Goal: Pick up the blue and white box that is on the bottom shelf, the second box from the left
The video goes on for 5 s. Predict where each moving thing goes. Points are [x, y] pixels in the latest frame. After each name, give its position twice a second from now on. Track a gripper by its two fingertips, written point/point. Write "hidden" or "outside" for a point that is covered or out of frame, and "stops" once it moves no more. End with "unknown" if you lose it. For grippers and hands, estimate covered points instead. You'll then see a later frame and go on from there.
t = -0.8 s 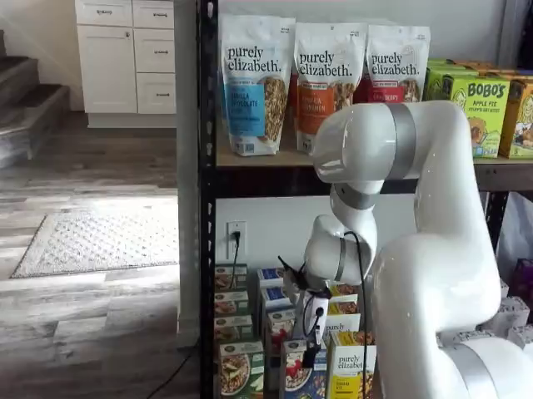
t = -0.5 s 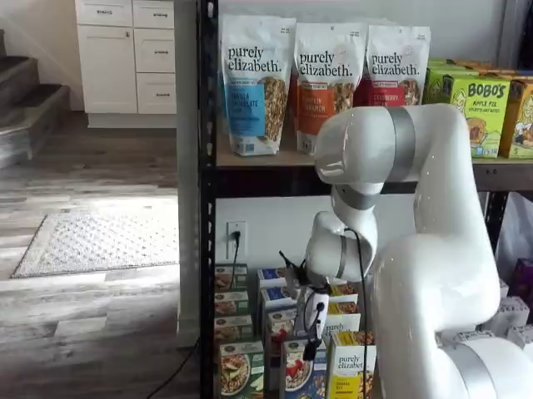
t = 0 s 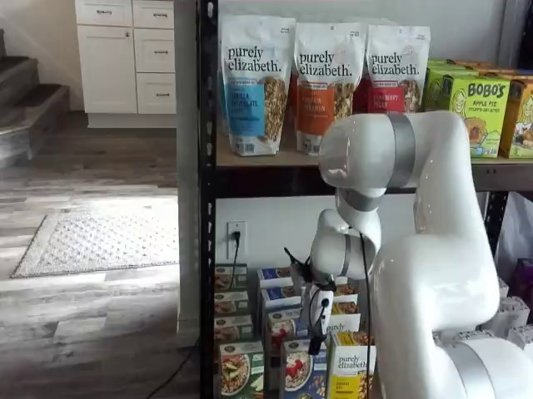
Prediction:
blue and white cereal box: [303, 379] [303, 379] [303, 379] [303, 379] [303, 379] [304, 380] [304, 380] [305, 381] [307, 383] [311, 390] [317, 397]
robot gripper: [312, 355]/[317, 350] [313, 356]/[318, 351] [312, 360]/[317, 355] [310, 365]/[315, 360] [308, 368]/[314, 363] [306, 370]/[314, 364] [304, 372]/[315, 365] [304, 372]/[315, 365] [306, 372]/[315, 366] [309, 379]/[317, 373] [315, 389]/[323, 382]

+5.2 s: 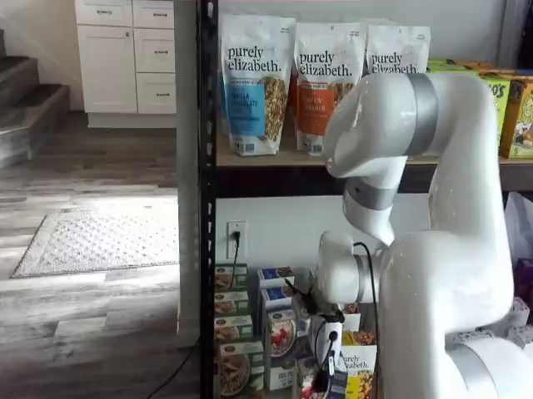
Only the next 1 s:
blue and white cereal box: [321, 397] [323, 384] [325, 357]
robot gripper: [318, 391]/[326, 385] [322, 373]/[331, 366] [324, 341]/[333, 335]

